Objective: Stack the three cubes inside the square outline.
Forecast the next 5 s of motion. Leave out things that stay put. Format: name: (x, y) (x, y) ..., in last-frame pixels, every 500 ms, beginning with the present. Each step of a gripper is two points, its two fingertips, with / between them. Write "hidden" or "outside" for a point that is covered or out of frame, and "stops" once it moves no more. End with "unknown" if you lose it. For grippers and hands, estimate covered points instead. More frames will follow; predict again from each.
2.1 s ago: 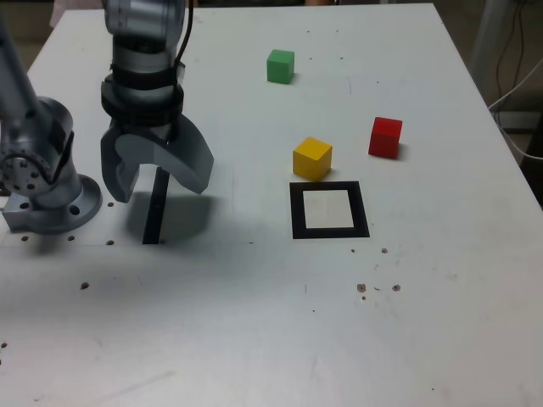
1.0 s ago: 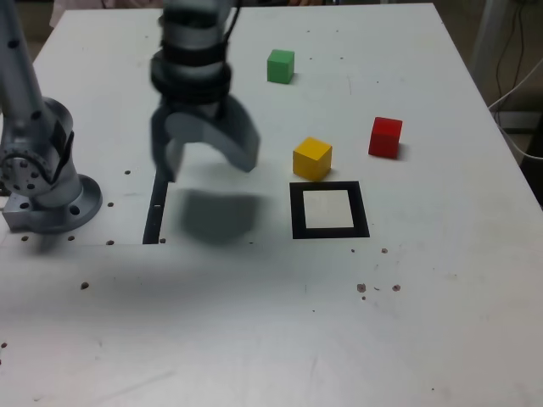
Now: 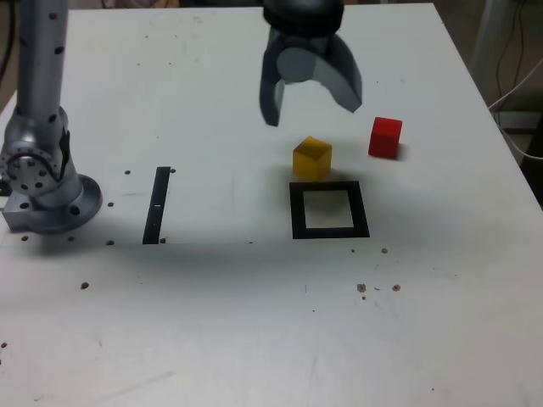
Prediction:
red cube: (385, 137) (385, 137) (385, 137) (385, 137) (384, 137) (378, 134) (371, 130) (365, 123) (332, 148) (322, 171) (323, 189)
gripper: (352, 130)/(280, 117) (397, 124)/(328, 110) (419, 129)/(352, 114) (412, 158)/(352, 139) (376, 157)/(356, 150) (376, 157)/(357, 150) (375, 156)/(356, 150) (373, 144)/(352, 137) (340, 170)/(316, 165) (329, 194)/(306, 190) (328, 214)/(306, 209)

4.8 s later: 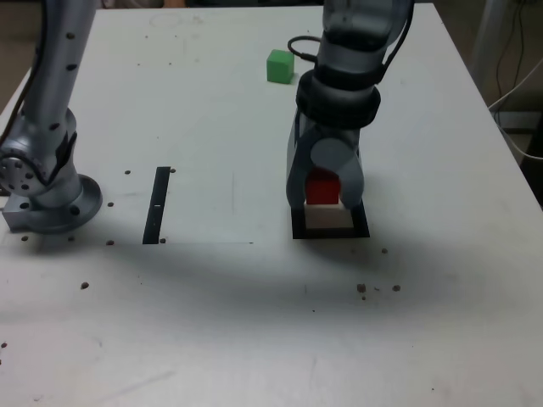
red cube: (322, 182) (323, 200) stops
yellow cube: hidden hidden hidden hidden (312, 159) (312, 159) (312, 159) (312, 159) (308, 157) (303, 153) (301, 152)
gripper: (330, 205)/(307, 201) (334, 222)/(307, 217) (371, 232)/(301, 217) (354, 207)/(282, 195) (344, 154)/(274, 140) (343, 170)/(278, 148) (344, 176)/(284, 148) (333, 182)/(284, 156) (313, 171)/(295, 162) (312, 171)/(293, 161) (318, 151)/(297, 142)

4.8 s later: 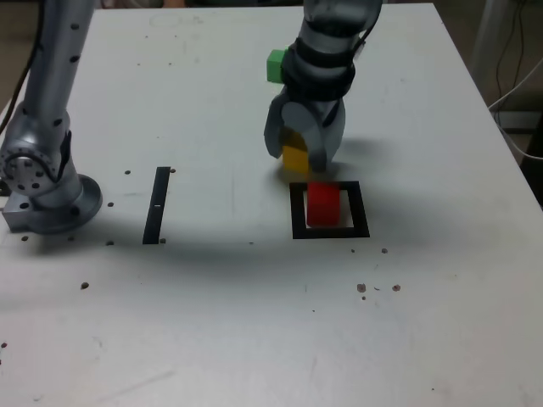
yellow cube: (300, 151) (303, 154) (311, 162) (320, 173) (322, 178) stops
gripper: (310, 166)/(291, 157) (318, 148)/(295, 140) (322, 180)/(298, 172) (330, 187)/(306, 180) (333, 192)/(308, 184) (372, 206)/(299, 183) (359, 174)/(286, 152) (325, 112)/(260, 94) (308, 85)/(250, 66) (309, 60)/(254, 42) (305, 80)/(259, 62)

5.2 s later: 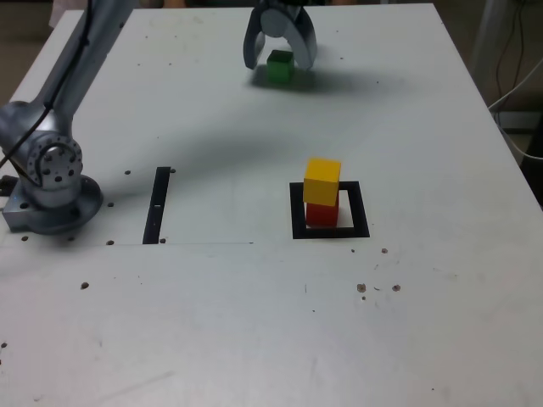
green cube: (281, 66) (281, 66) (277, 67) (278, 59) (284, 55) (290, 79) (296, 119) (313, 147) (326, 155) (332, 157) (332, 157)
gripper: (293, 81)/(262, 68) (283, 75)/(267, 69) (282, 75)/(267, 68) (283, 75)/(267, 68) (294, 61)/(276, 55) (300, 89)/(278, 83) (308, 130)/(283, 123) (326, 160)/(301, 152) (376, 174)/(307, 152) (381, 177)/(301, 151) (378, 164)/(297, 139)

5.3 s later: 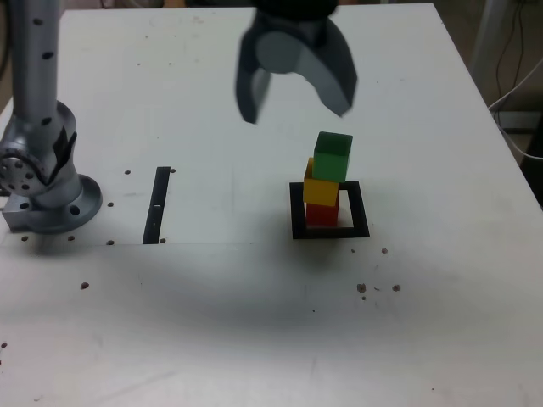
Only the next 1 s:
gripper: (344, 136)/(262, 113) (258, 137)/(180, 117) (215, 179)/(139, 160)

